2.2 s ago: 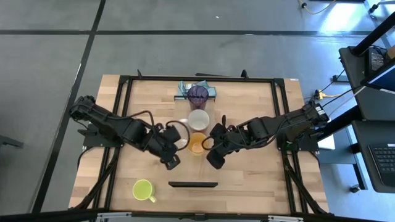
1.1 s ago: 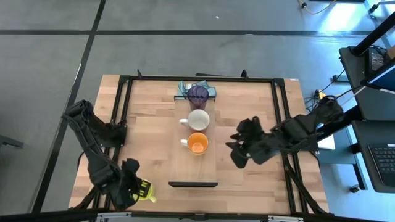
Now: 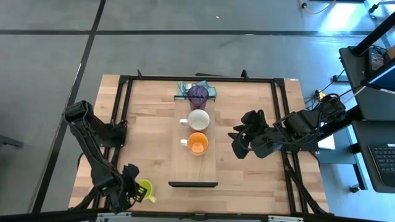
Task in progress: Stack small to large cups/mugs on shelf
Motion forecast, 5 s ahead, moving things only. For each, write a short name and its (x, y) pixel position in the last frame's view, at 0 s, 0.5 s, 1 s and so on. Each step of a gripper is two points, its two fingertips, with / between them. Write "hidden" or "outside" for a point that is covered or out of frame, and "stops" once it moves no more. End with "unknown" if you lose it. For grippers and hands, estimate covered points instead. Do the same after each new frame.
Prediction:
lime green mug: (144, 191) (144, 191) (143, 190) hidden hidden hidden hidden (139, 184) stops
robot's left gripper: (133, 188)/(136, 190) (134, 187)/(136, 189) (138, 180)/(138, 181) (145, 178)/(145, 179) (145, 179)/(144, 179) (145, 182)/(145, 182) (147, 180)/(145, 181) (145, 178)/(144, 180) (136, 178)/(138, 180) (128, 181)/(130, 182) (131, 176)/(134, 177)
robot's right gripper: (229, 135)/(234, 129) (228, 131)/(233, 126) (227, 130)/(233, 125) (229, 129)/(235, 125) (231, 128)/(237, 124) stops

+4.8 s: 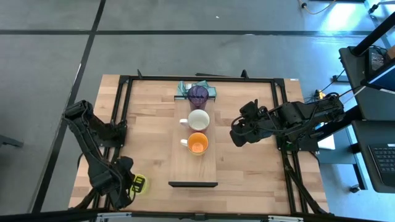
robot's left gripper: (127, 179)/(131, 180) (124, 179)/(127, 180) (126, 182)/(129, 183) (128, 186)/(131, 188) (128, 184)/(131, 185) (130, 180)/(133, 181) (126, 179)/(130, 181) (127, 180)/(130, 181) (127, 178)/(131, 180) (129, 179)/(130, 179) (132, 181)/(132, 181)

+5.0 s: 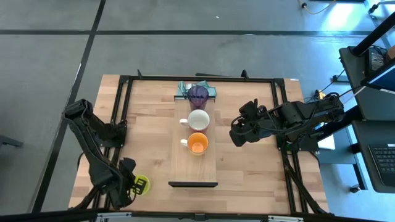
lime green mug: (140, 186) (150, 172) (171, 162) (183, 162) (189, 166) (194, 169) (196, 167) stops
robot's left gripper: (132, 181)/(132, 181) (138, 168)/(138, 168) (160, 154)/(160, 154) (176, 159)/(176, 159) (181, 159)/(181, 159) (184, 162)/(184, 162) (187, 159)/(187, 159) (187, 159)/(187, 159) (187, 159)/(187, 159) (188, 159)/(189, 160) (189, 159)/(191, 161)
robot's right gripper: (232, 126)/(238, 122) (232, 126)/(238, 122) (232, 126)/(238, 122) (232, 125)/(238, 120) (230, 131)/(235, 127) (221, 144)/(227, 139) (220, 160)/(223, 156) (215, 167)/(216, 165) (212, 171)/(212, 171) (209, 175)/(209, 175) (209, 174)/(209, 174)

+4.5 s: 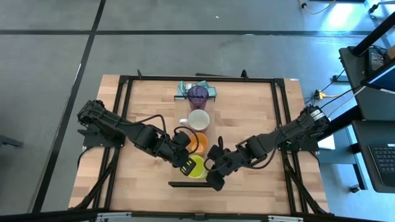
robot's left gripper: (188, 159)/(189, 160) (189, 159)/(191, 161) (188, 159)/(190, 162) (182, 150)/(183, 153) (168, 149)/(167, 153) (177, 153)/(174, 158) (166, 121)/(164, 125) (158, 119)/(156, 122) (159, 119)/(158, 121) (161, 123)/(160, 126) (161, 125)/(161, 128)
robot's right gripper: (209, 175)/(209, 175) (209, 174)/(209, 174) (208, 173)/(208, 173) (215, 168)/(215, 167) (250, 138)/(250, 138) (244, 155)/(243, 153) (265, 129)/(264, 127) (265, 127)/(263, 125) (260, 127)/(259, 126) (252, 132)/(251, 130) (250, 136)/(249, 134)

